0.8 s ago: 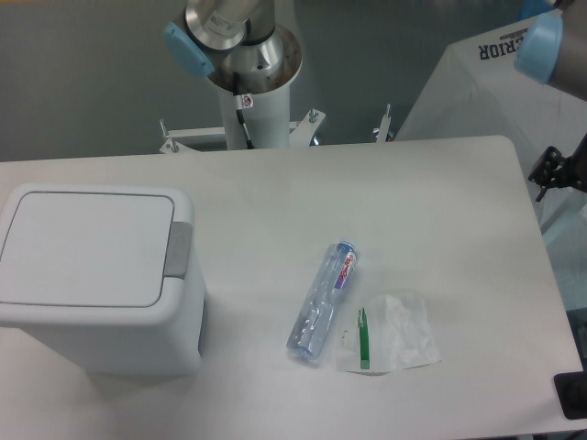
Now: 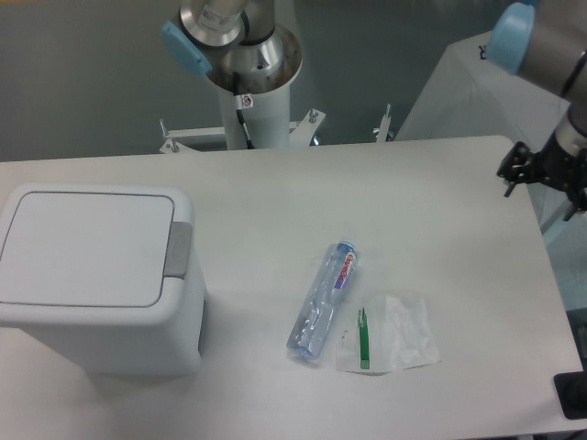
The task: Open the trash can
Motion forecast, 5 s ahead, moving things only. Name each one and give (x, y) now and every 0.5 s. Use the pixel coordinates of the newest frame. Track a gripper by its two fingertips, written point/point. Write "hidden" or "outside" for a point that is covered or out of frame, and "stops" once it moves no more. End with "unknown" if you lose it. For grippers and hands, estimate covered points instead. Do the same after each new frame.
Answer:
white trash can lid: (87, 248) (87, 248) (87, 248) (87, 248) (87, 248) (87, 248) (87, 248) (87, 248) (47, 228) (18, 224) (13, 226)
gripper: (568, 216)/(513, 192) (519, 228)/(461, 216) (453, 245)/(392, 239) (380, 257)/(317, 253) (302, 263)/(235, 256) (257, 262)/(190, 251) (247, 258)/(180, 247) (247, 263)/(180, 252) (248, 267)/(182, 256) (249, 265)/(181, 254) (330, 278)/(261, 273)

